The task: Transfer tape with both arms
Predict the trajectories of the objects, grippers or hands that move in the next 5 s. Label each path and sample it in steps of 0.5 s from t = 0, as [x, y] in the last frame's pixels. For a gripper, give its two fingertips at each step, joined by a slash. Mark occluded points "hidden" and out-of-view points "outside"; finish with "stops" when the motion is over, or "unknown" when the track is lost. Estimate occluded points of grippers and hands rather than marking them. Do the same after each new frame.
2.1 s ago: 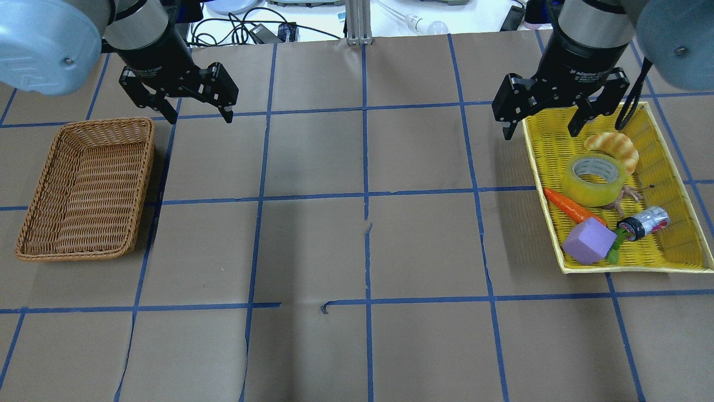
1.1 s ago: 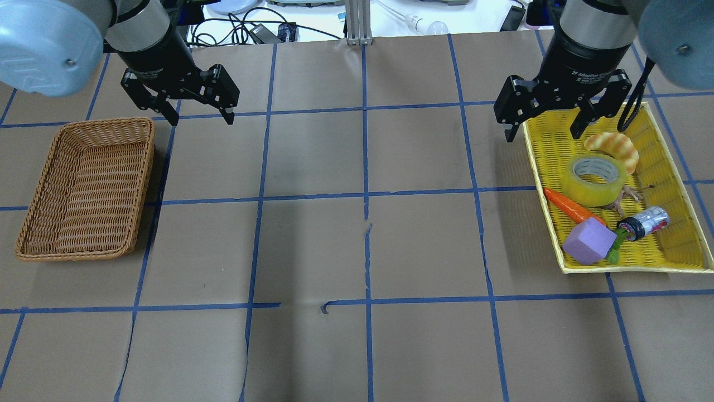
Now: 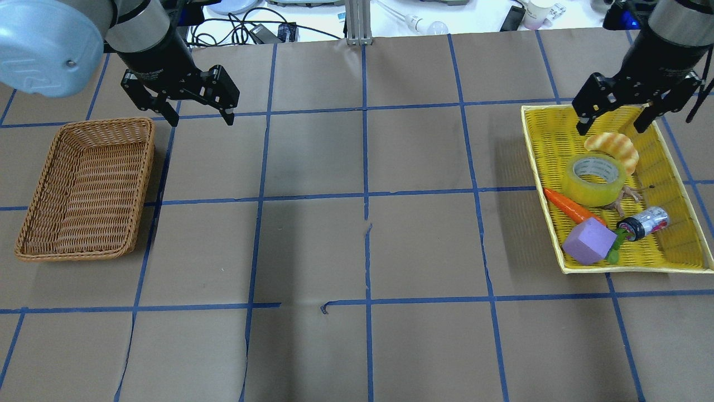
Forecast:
yellow tape roll: [594, 180] [594, 180] [594, 180] [588, 175] [556, 147] [524, 120] [417, 142] [348, 193] [328, 217] [329, 225] [329, 226]
robot's left gripper: [179, 122]/[230, 120] [181, 123]/[231, 121] [182, 123]/[232, 121] [182, 123]/[232, 121] [182, 123]/[232, 121] [182, 123]/[232, 121] [182, 123]/[232, 121] [184, 124]/[233, 122] [185, 125]/[234, 123] [196, 137]/[245, 133] [259, 186]/[303, 180]
robot's right gripper: [580, 131]/[634, 128] [613, 139]/[659, 135] [605, 165]/[646, 163] [609, 184]/[630, 184] [631, 152]/[642, 152] [551, 118]/[562, 117] [432, 142]/[442, 142] [360, 197]/[370, 197] [335, 217]/[352, 218] [366, 175]/[409, 176] [470, 141]/[517, 141]

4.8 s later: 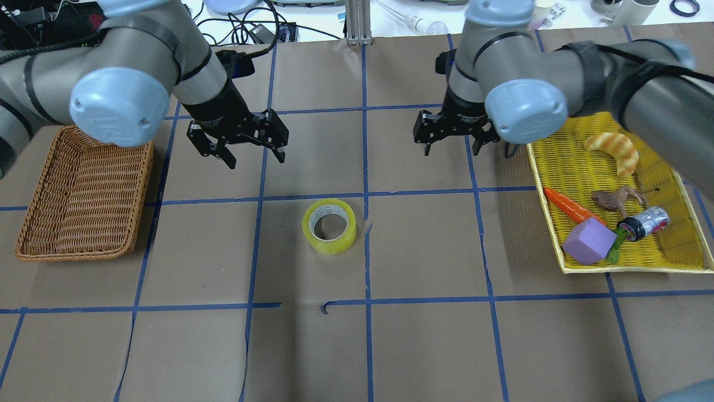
yellow tape roll: [329, 226] [329, 226] [329, 226] [327, 222] [296, 201] [195, 173] [112, 185] [81, 195] [90, 192] stops
robot's left gripper: [236, 164]/[281, 158] [276, 210]/[316, 205] [287, 221]/[325, 217] [298, 226]/[318, 223] [284, 210]/[293, 209] [175, 172]/[184, 173] [86, 179]/[95, 181] [59, 190]/[67, 193] [65, 180]/[82, 184] [72, 137]/[112, 146] [121, 119]/[169, 118]
robot's right gripper: [429, 151]/[474, 152] [507, 131]/[560, 130] [518, 134]/[575, 133] [516, 136]/[573, 135] [515, 134]/[571, 132] [514, 123]/[570, 119] [512, 118]/[568, 116] [510, 119]/[567, 116] stops

